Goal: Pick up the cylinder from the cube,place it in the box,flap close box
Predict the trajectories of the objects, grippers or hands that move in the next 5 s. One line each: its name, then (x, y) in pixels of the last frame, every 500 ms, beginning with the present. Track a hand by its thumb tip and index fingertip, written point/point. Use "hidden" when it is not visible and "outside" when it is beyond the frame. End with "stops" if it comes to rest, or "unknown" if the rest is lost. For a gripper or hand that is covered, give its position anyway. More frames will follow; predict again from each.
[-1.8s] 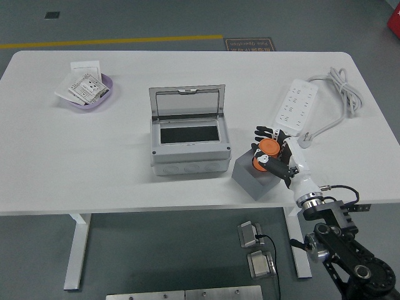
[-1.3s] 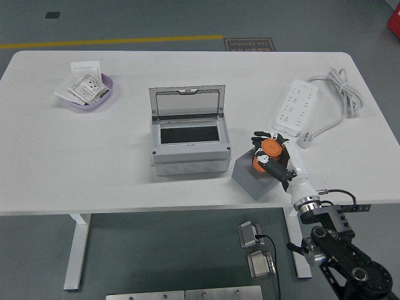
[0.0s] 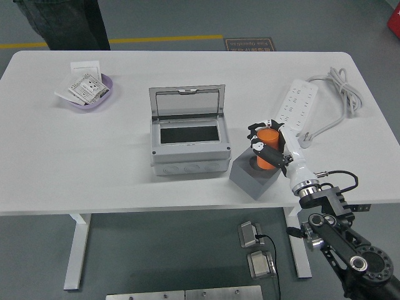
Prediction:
orange cylinder: (267, 149) (249, 123) (210, 115) (189, 119) (189, 121) (190, 119) (194, 126) (200, 136) stops
robot hand: (253, 139)/(248, 128) (232, 121)/(227, 110) (194, 120)/(187, 110) (174, 126)/(167, 115) (174, 128)/(168, 118) (174, 126)/(167, 116) (170, 130)/(166, 112) (160, 136)/(163, 108) (153, 127)/(157, 98) (156, 99)/(161, 70) (161, 74)/(169, 50)

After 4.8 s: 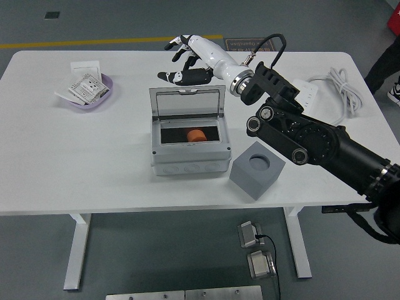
transparent box lid: (188, 102) (188, 102) (188, 102) (188, 102) (188, 108) (188, 111) (188, 113) (188, 118) (189, 129) stops
robot hand: (158, 75)/(165, 48) (166, 73)/(176, 52) (164, 91)/(174, 72) (164, 103)/(173, 82) (164, 115)/(171, 93) (164, 124)/(170, 101) (167, 131)/(173, 107) (170, 138)/(174, 113) (176, 142)/(179, 119) (206, 128)/(209, 105) (269, 90)/(276, 71)
human hand on the right: outside outside (294, 9)/(288, 17) (203, 72)/(205, 83) (176, 94)/(181, 104) (172, 97)/(178, 106) (171, 97)/(176, 107) (170, 96)/(176, 110) (169, 97)/(177, 111) outside outside
human hand on the left: outside outside outside outside outside (75, 4)/(66, 9) (71, 8)/(61, 15) (64, 12)/(53, 20) (58, 11)/(51, 16) outside outside

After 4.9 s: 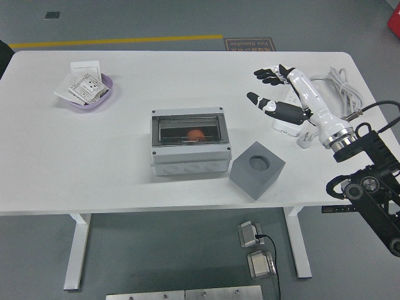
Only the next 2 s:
robot hand: (248, 95)/(254, 73) (335, 76)/(340, 64) outside outside outside

